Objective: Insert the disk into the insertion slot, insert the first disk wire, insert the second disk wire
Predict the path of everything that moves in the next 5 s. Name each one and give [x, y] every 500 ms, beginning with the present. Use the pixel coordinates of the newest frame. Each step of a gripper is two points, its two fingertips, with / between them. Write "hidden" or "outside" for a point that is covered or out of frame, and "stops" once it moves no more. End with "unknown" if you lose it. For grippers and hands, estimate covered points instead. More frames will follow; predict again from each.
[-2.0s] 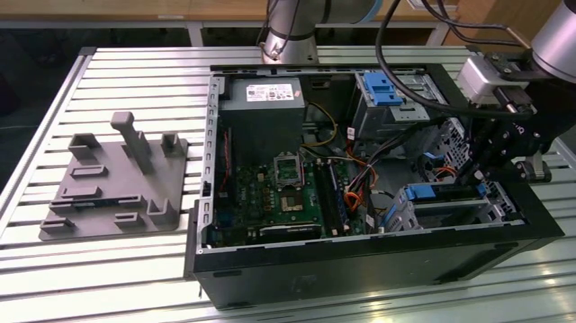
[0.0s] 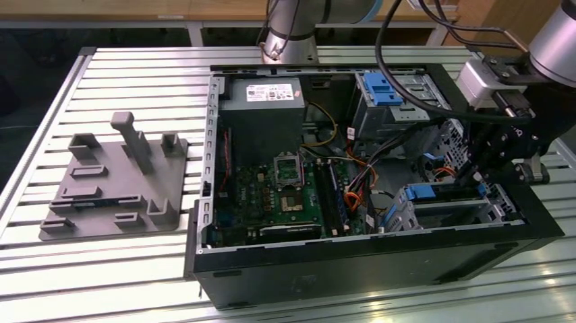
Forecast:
gripper: [463, 180]/[465, 184] [462, 181]/[465, 185] [462, 181]/[464, 185] [462, 182]/[464, 186] [461, 182]/[464, 186] [461, 183]/[463, 187] [461, 184]/[463, 188] [460, 182]/[465, 190] [464, 174]/[471, 186] [472, 164]/[480, 177] [479, 157]/[487, 170]

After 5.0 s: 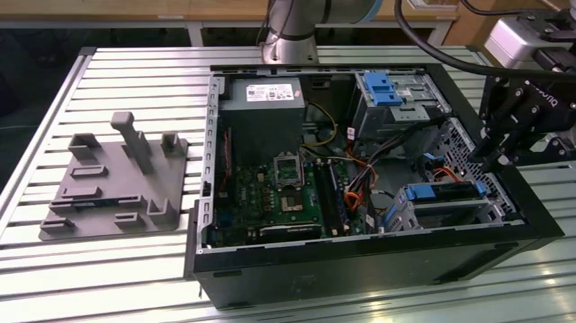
gripper: [479, 157]/[487, 170] [479, 157]/[487, 170] [479, 157]/[487, 170] [479, 157]/[487, 170] [478, 157]/[487, 169] [473, 148]/[481, 160] [465, 138]/[473, 148] [463, 143]/[471, 154] [458, 145]/[467, 155] [455, 143]/[464, 153] [450, 140]/[465, 156]

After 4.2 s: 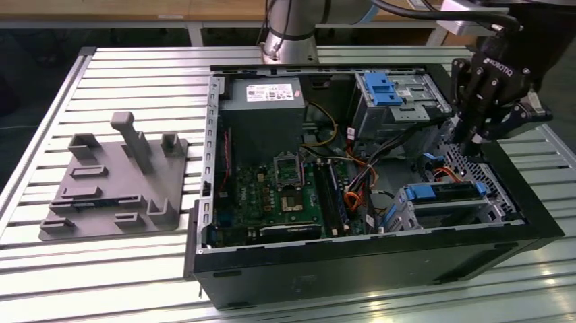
gripper: [456, 144]/[465, 154] [453, 142]/[464, 154] [448, 140]/[463, 157] [437, 145]/[452, 162] [437, 150]/[452, 166] [436, 155]/[451, 171] [436, 159]/[447, 170] [434, 157]/[445, 168] stops

